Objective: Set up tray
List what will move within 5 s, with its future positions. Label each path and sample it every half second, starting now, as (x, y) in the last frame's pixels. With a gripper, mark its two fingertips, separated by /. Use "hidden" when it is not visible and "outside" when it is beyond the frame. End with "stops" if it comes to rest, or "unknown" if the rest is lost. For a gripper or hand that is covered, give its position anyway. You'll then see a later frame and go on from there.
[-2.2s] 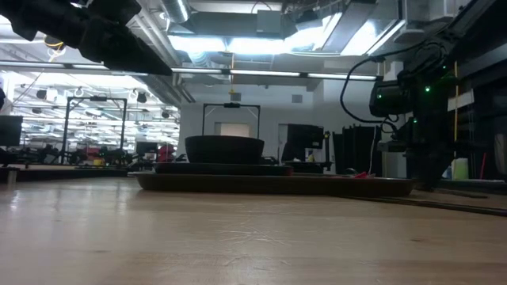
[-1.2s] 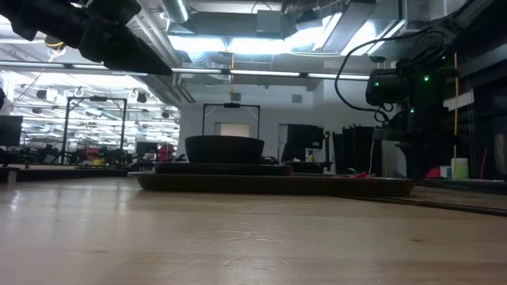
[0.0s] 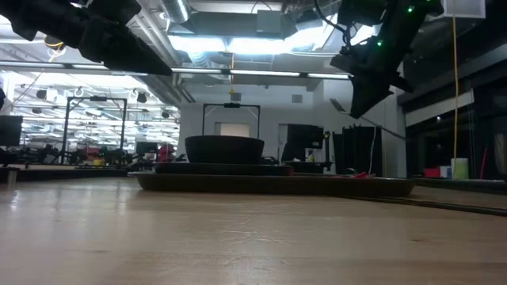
metal fork: (365, 120) (345, 114) (334, 123) (325, 128) (320, 137) (322, 164) (322, 166) (323, 167) (323, 170) (323, 174) (323, 176)
robot's right gripper: (353, 118)/(354, 119) (332, 106)/(333, 107) (324, 117)/(326, 118) (317, 126)/(319, 127) (317, 136)/(319, 137) (321, 162)/(323, 162) (322, 165)/(324, 166) (320, 165)/(323, 165) (319, 168)/(321, 168) (319, 170)/(321, 170) (321, 176)/(324, 177)

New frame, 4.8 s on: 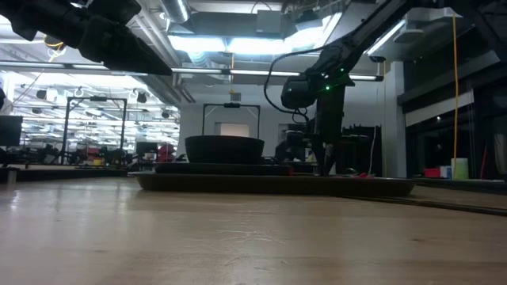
robot's left gripper: (172, 72)/(172, 72) (172, 72)/(172, 72) (172, 73)/(172, 73) (172, 73)/(172, 73) (172, 73)/(172, 73) (172, 73)/(172, 73) (172, 73)/(172, 73) (172, 73)/(172, 73) (172, 73)/(172, 73) (172, 70)/(172, 70) (159, 59)/(159, 59)
robot's right gripper: (322, 177)/(324, 178) (321, 176)/(323, 177) (320, 177)/(323, 177) (320, 177)/(324, 177) (320, 177)/(324, 177) (321, 176)/(325, 177) (320, 177)/(324, 177) (320, 176)/(324, 177) (318, 176)/(326, 177) (314, 155)/(322, 157) (319, 121)/(326, 122)

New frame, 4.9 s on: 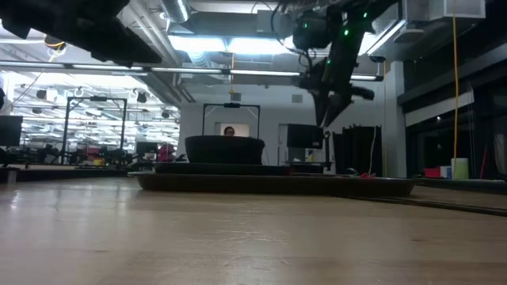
robot's right gripper: (317, 127)/(324, 128) (331, 113)/(338, 114) (365, 102)/(373, 104) (430, 93)/(442, 95) outside outside outside outside outside outside outside

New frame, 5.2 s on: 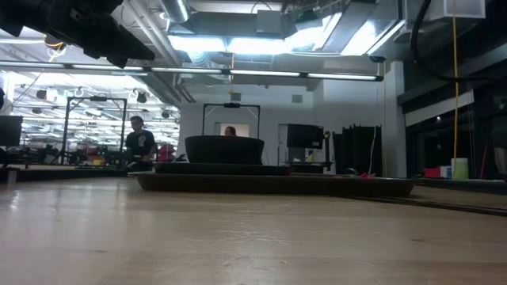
metal spoon: hidden hidden hidden hidden (502, 192) (491, 172) (456, 119) (398, 88) (337, 77) (326, 90) (315, 107)
robot's right gripper: outside outside outside outside outside outside (447, 124)/(448, 124) (379, 91)/(380, 91) (322, 76)/(323, 77) (310, 89)/(311, 89) (311, 102)/(312, 102)

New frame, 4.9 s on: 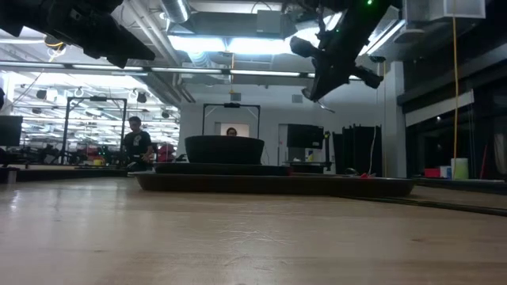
metal spoon: (316, 101) (309, 133) (308, 165) (308, 174) hidden hidden hidden hidden hidden hidden hidden
robot's left gripper: (155, 57)/(155, 57) (155, 57)/(155, 57) (155, 57)/(155, 56) (155, 57)/(155, 56) (155, 57)/(155, 56) (155, 57)/(155, 56) (155, 57)/(155, 57) (155, 57)/(155, 56) (155, 57)/(155, 57) (155, 54)/(155, 54) (136, 37)/(136, 36)
robot's right gripper: (312, 100)/(313, 101) (307, 131)/(308, 132) (308, 165)/(309, 165) (309, 174)/(309, 174) (306, 172)/(307, 173) (307, 173)/(308, 173) (306, 172)/(309, 173) (306, 172)/(309, 173) (305, 170)/(308, 171) (296, 132)/(299, 133) (298, 114)/(298, 114)

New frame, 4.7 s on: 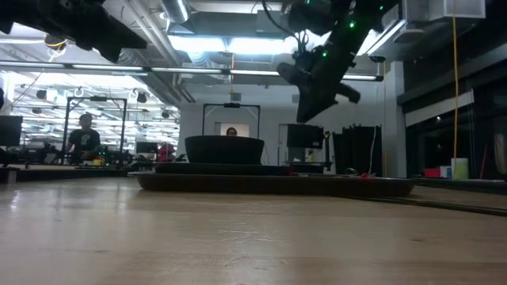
robot's left gripper: (148, 46)/(148, 45) (132, 37)/(132, 37) (126, 30)/(126, 30) (132, 8)/(131, 8) (167, 40)/(167, 40) (200, 52)/(200, 52) (218, 60)/(218, 60) (223, 80)/(223, 80) stops
robot's right gripper: (298, 123)/(301, 124) (298, 112)/(298, 112) (327, 113)/(327, 113) (342, 130)/(342, 131) (378, 104)/(378, 104) (484, 97)/(484, 97) outside outside outside (480, 187)/(480, 187) (471, 208)/(471, 207)

